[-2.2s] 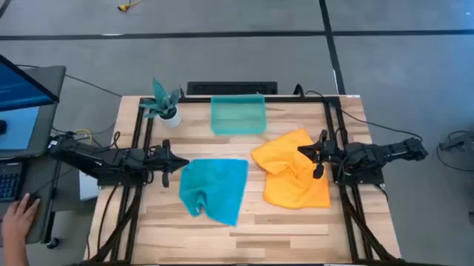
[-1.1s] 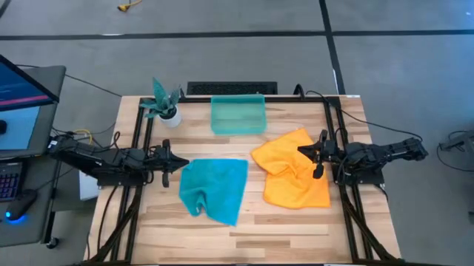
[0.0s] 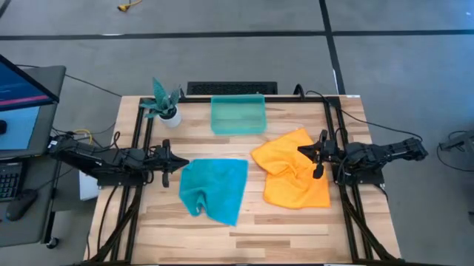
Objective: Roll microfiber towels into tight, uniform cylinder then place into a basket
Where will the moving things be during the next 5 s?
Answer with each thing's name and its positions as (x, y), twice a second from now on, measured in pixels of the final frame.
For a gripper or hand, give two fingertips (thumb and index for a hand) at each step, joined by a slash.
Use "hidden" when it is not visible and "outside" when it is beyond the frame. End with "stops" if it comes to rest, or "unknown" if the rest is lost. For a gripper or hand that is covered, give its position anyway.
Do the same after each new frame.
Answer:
hand on the right: outside outside outside outside (423, 106)/(427, 115) (410, 106)/(418, 114) outside outside outside outside outside

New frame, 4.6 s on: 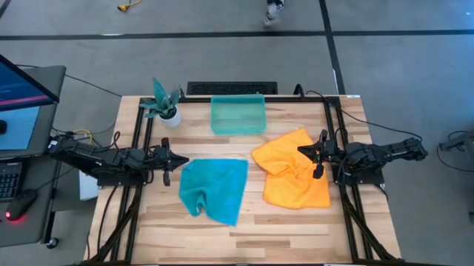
robot's left gripper: (189, 159)/(189, 160) (189, 160)/(190, 162) (189, 157)/(190, 166) (188, 163)/(185, 172) (199, 178)/(196, 188) (199, 201)/(196, 212) (195, 211)/(194, 221) (195, 209)/(195, 219) (197, 208)/(197, 218) (196, 205)/(197, 214) (198, 211)/(198, 212)

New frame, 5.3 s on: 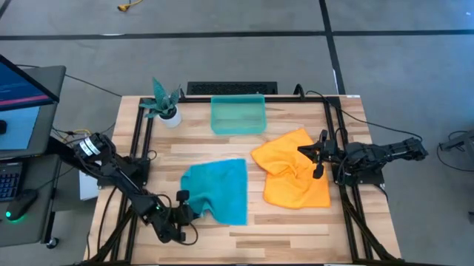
robot's right gripper: (297, 149)/(298, 147) (297, 149)/(298, 147) (297, 149)/(298, 147) (303, 160)/(302, 157) (300, 170)/(298, 167) (278, 200)/(277, 197) (264, 211)/(263, 209) (249, 212)/(248, 208) (250, 222)/(246, 210) (252, 226)/(248, 215) (254, 227)/(250, 216)

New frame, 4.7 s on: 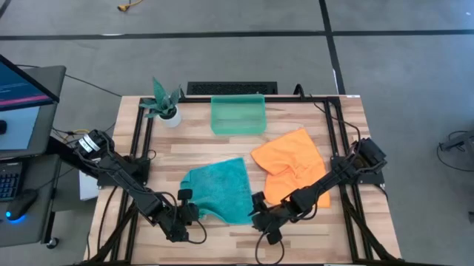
teal microfiber towel: (219, 192) (219, 192) (218, 193) (218, 194) (217, 204) (216, 213) (214, 207) (212, 205) stops
robot's left gripper: (199, 217)/(199, 217) (199, 216)/(199, 217) (199, 218)/(199, 218) (197, 225)/(197, 226) (192, 232)/(192, 233) (190, 240)/(190, 240) (189, 220)/(189, 221) (187, 211)/(187, 211) (187, 205)/(187, 205) (188, 205)/(188, 206) (188, 200)/(190, 207)
robot's right gripper: (253, 228)/(248, 216) (254, 226)/(250, 215) (253, 218)/(252, 215) (254, 215)/(253, 215) (253, 223)/(253, 222) (251, 227)/(250, 227) (244, 205)/(244, 205) (243, 191)/(243, 191) (240, 187)/(240, 186) (240, 189)/(240, 187) (240, 190)/(242, 182)

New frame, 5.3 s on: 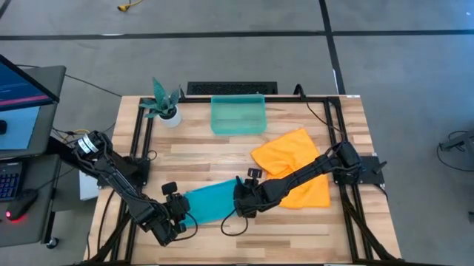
teal microfiber towel: (212, 203) (212, 203) (212, 203) (213, 201) (213, 200) (214, 197) stops
robot's left gripper: (189, 200)/(190, 207) (196, 203)/(198, 210) (195, 200)/(197, 207) (196, 202)/(197, 208) (196, 205)/(197, 212) (201, 209)/(201, 216) (201, 207)/(202, 214) stops
robot's right gripper: (243, 193)/(244, 186) (241, 196)/(242, 190) (241, 203)/(242, 196) (242, 209)/(242, 202) (241, 191)/(242, 185) (242, 183)/(243, 177) (240, 189)/(240, 182) (241, 193)/(240, 186) (243, 181)/(245, 175) (239, 175)/(240, 170) (224, 194)/(224, 190)

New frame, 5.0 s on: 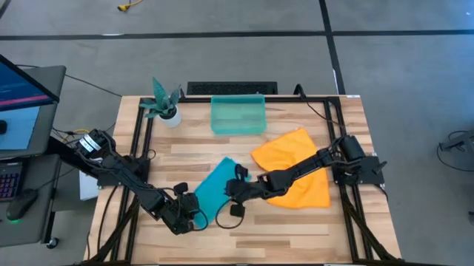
teal microfiber towel: (216, 194) (216, 194) (216, 194) (217, 194) (217, 194) (220, 197) (224, 201) stops
robot's left gripper: (198, 205)/(199, 212) (198, 205)/(199, 211) (198, 205)/(199, 211) (203, 210)/(203, 217) (202, 203)/(204, 209) (205, 210)/(207, 216) (214, 219)/(214, 226) (213, 220)/(214, 227) (209, 217)/(210, 223) stops
robot's right gripper: (224, 194)/(224, 190) (221, 196)/(222, 192) (218, 201)/(218, 196) (222, 195)/(223, 191) (227, 194)/(227, 189) (227, 193)/(228, 189) (235, 188)/(236, 184) (242, 183)/(243, 179) (240, 170)/(242, 166) (244, 169)/(246, 165) (247, 188)/(248, 184)

